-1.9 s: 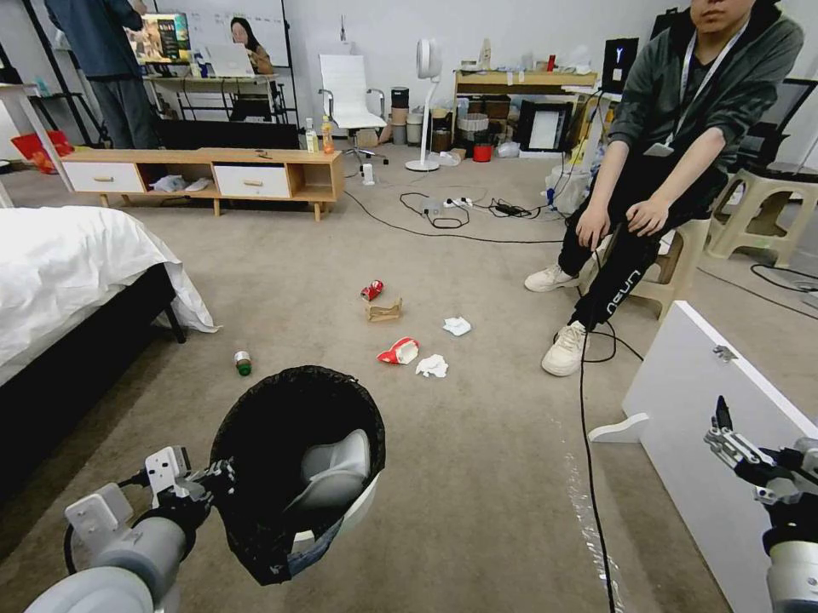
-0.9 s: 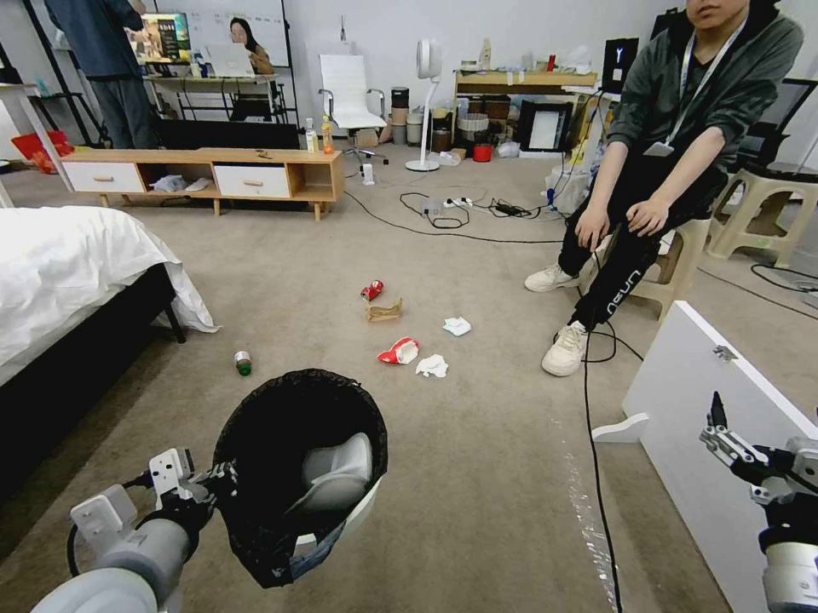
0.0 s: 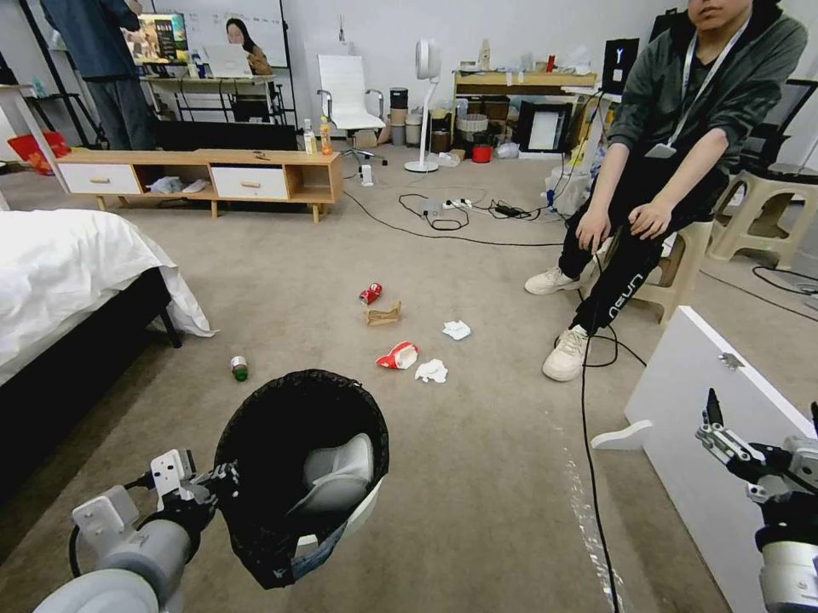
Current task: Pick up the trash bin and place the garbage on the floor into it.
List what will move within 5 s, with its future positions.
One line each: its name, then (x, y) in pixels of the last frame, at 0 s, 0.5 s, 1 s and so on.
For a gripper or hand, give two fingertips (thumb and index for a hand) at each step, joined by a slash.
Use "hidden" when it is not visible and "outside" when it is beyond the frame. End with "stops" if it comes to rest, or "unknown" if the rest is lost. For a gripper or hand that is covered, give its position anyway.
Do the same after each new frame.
crumpled white tissue: (432, 372) (434, 389) (435, 406) (437, 432) (441, 473) (447, 515) (449, 525) (449, 526) (451, 527) (466, 530) (491, 536)
crushed red paper cup: (397, 356) (398, 372) (399, 388) (398, 411) (397, 447) (400, 484) (400, 493) (400, 493) (404, 493) (418, 494) (442, 495)
hand on the left: (606, 238)/(594, 252) (616, 240)/(603, 254) (627, 242)/(612, 256) (640, 246)/(625, 260) (667, 266)/(652, 281) (700, 272)/(687, 289) (712, 275)/(699, 295) (713, 279)/(698, 298) (720, 281)/(705, 302) (756, 289)/(740, 309) (800, 301)/(783, 319)
hand on the right: (629, 218)/(631, 234) (650, 225)/(651, 240) (671, 231)/(670, 246) (711, 194)/(704, 208) (757, 207)/(750, 222) (719, 253)/(714, 265) (719, 282)/(719, 294) (721, 298)/(727, 311) (724, 299)/(728, 310) (750, 306)/(755, 317) (786, 318)/(792, 328)

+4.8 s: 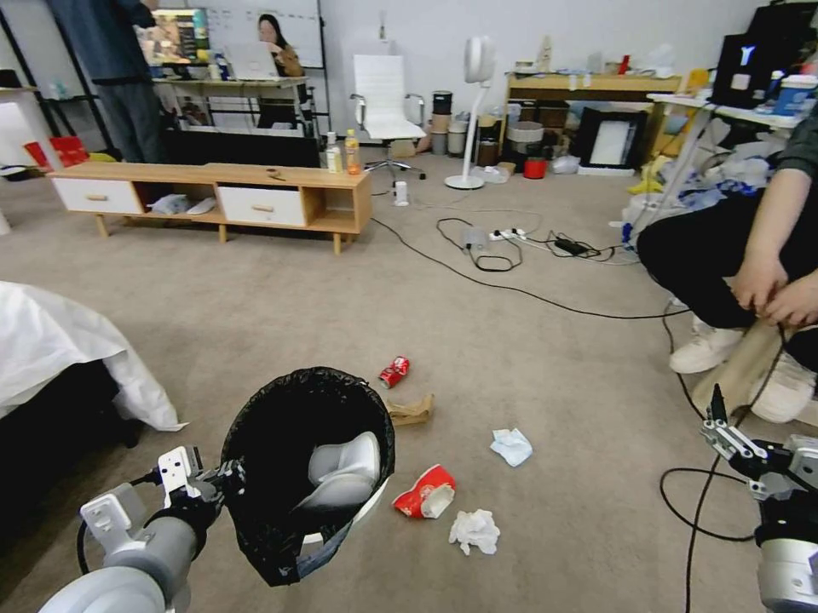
crumpled white tissue: (474, 531) (509, 542) (515, 544) (515, 544) (515, 544) (515, 544) (517, 542) (519, 539) (526, 520) (542, 476) (557, 433)
crushed red paper cup: (426, 494) (461, 498) stops
robot's left gripper: (243, 454)/(245, 453) (240, 448)/(241, 447) (240, 440)/(242, 439) (244, 437)/(246, 436) (246, 448)/(247, 447) (249, 453)/(251, 453) stops
robot's right gripper: outside/(717, 392) (813, 408)/(710, 392) (750, 411)/(663, 406) (627, 473)/(571, 477) (562, 538)/(519, 547) (545, 540)/(504, 548) (531, 524)/(493, 531) (536, 544)/(508, 550) (525, 536)/(520, 537) (528, 512)/(528, 512) (563, 453)/(563, 453)

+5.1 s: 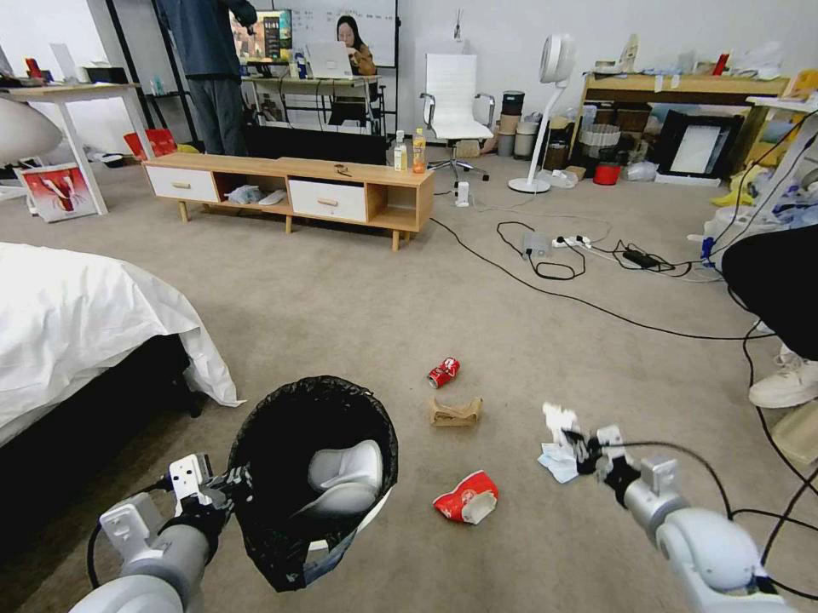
trash bin with black liner: (313, 480) (325, 488) (346, 494) (371, 497) (379, 496) (377, 495) (376, 495) (362, 487) (344, 477) (330, 469) (332, 472)
crumpled white tissue: (560, 424) (483, 406) (421, 405) (395, 428) (391, 453) (391, 488) (377, 495) (364, 487) (349, 476) (336, 468) (337, 471)
robot's left gripper: (248, 459)/(250, 459) (256, 469)/(257, 468) (278, 468)/(280, 468) (315, 468)/(317, 468) (320, 467)/(322, 466) (318, 466)/(320, 465) (317, 465)/(318, 465) (302, 459)/(303, 459) (270, 442)/(271, 442) stops
robot's right gripper: (564, 430)/(564, 430) (491, 386)/(491, 386) (426, 410)/(426, 410) (403, 436)/(403, 436) (401, 450)/(399, 453) (412, 446)/(395, 480) (431, 422)/(403, 475) (480, 347)/(445, 392) (558, 360)/(520, 394) (561, 427)/(539, 471) (528, 455)/(513, 498)

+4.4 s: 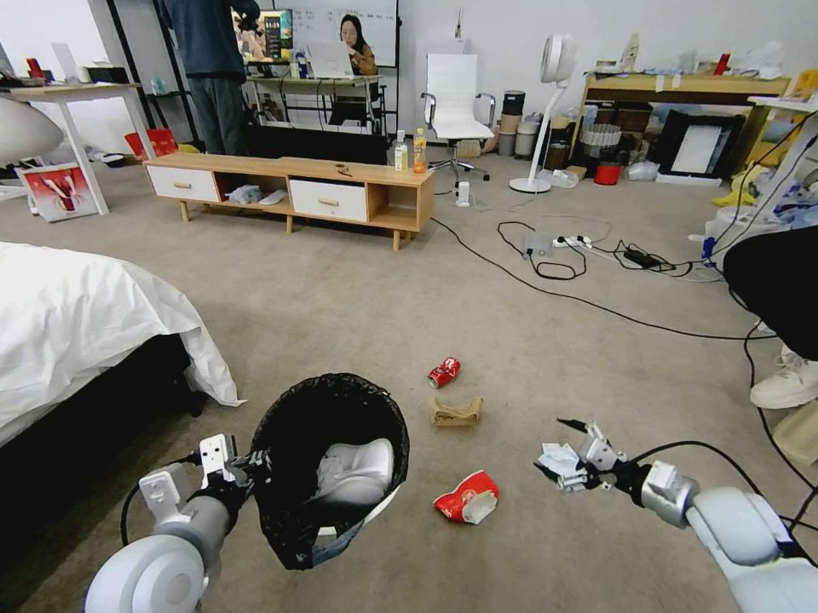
trash bin with black liner: (330, 469) (331, 471) (333, 474) (334, 475) (334, 476) (335, 478) stops
robot's right gripper: (562, 423)/(537, 466) (536, 450)/(521, 493) (490, 453)/(473, 492) (483, 460)/(468, 500) (487, 465)/(474, 506) (490, 466)/(480, 509) (485, 466)/(475, 508) (484, 472)/(474, 514) (476, 477)/(467, 519) (470, 492)/(466, 510) (463, 499)/(462, 499)

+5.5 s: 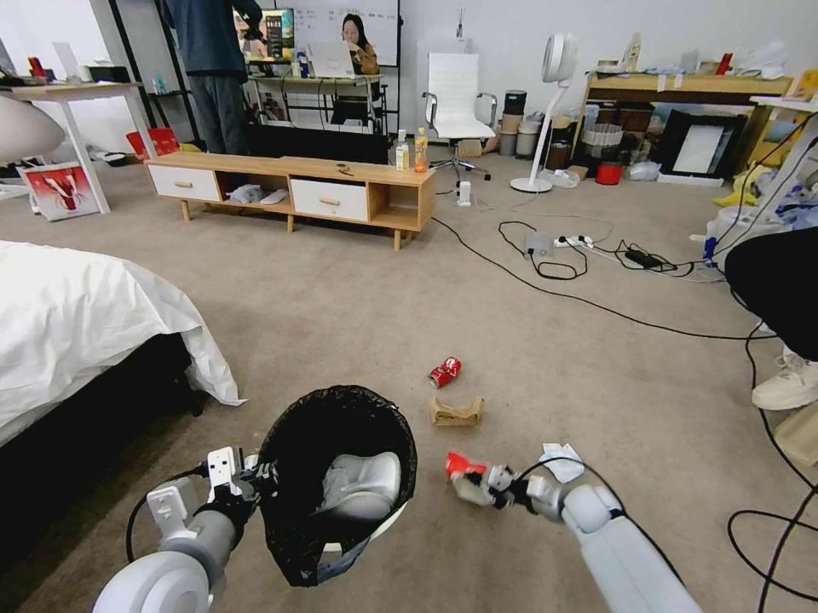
trash bin with black liner: (337, 483) (335, 477) (332, 471) (337, 475) (349, 476) (357, 466) (360, 463) (362, 462) (364, 464) stops
crumpled white tissue: (341, 480) (338, 474) (335, 469) (341, 474) (349, 475) (358, 467) (361, 465) (363, 465) hidden hidden hidden
crushed red paper cup: (470, 479) (494, 386) (518, 292) (437, 298) (377, 364) (382, 396) (387, 414) (380, 437) (370, 457) (356, 472) (350, 478)
robot's left gripper: (277, 457)/(279, 456) (271, 448)/(273, 447) (270, 444)/(271, 443) (277, 448)/(278, 448) (290, 445)/(291, 445) (299, 437)/(301, 436) stops
robot's right gripper: (463, 488)/(463, 489) (513, 392)/(513, 392) (525, 289)/(525, 290) (446, 302)/(446, 303) (390, 366)/(389, 366) (393, 394)/(393, 394) (398, 402)/(397, 402) (403, 389)/(383, 418) (418, 374)/(383, 425) (424, 425)/(386, 454) (416, 435)/(377, 453)

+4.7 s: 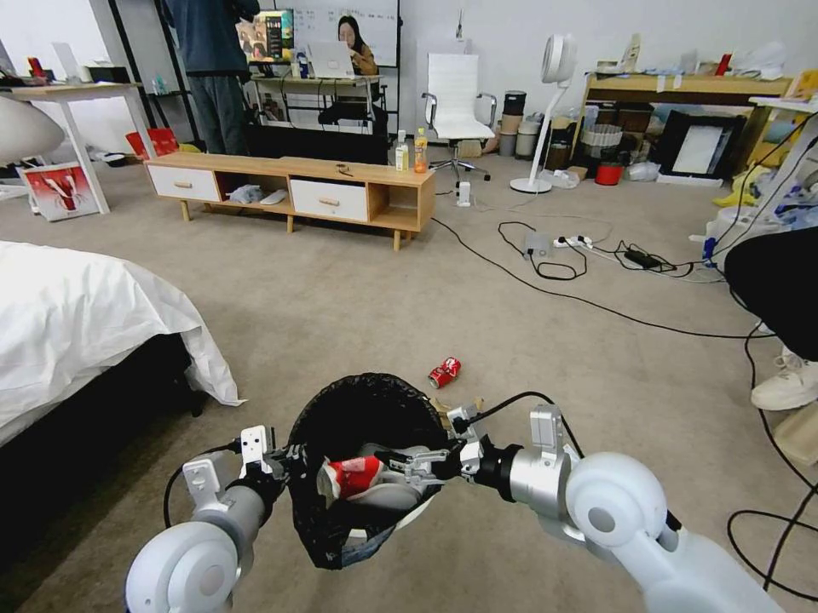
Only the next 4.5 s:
trash bin with black liner: (368, 469) (367, 469) (345, 452) (305, 402) (299, 392) (302, 393) stops
crushed red paper cup: (350, 478) (350, 478) (331, 461) (294, 414) (289, 405) (291, 405) stops
robot's left gripper: (306, 439)/(308, 438) (304, 439)/(306, 439) (281, 425)/(283, 424) (242, 383)/(243, 382) (234, 372)/(236, 371) (236, 370)/(238, 369) stops
robot's right gripper: (418, 435)/(380, 458) (418, 424)/(380, 447) (508, 310)/(459, 335) (616, 350)/(557, 361) (628, 387)/(568, 398) (612, 398)/(553, 410) (605, 400)/(547, 411) (603, 398)/(545, 409) stops

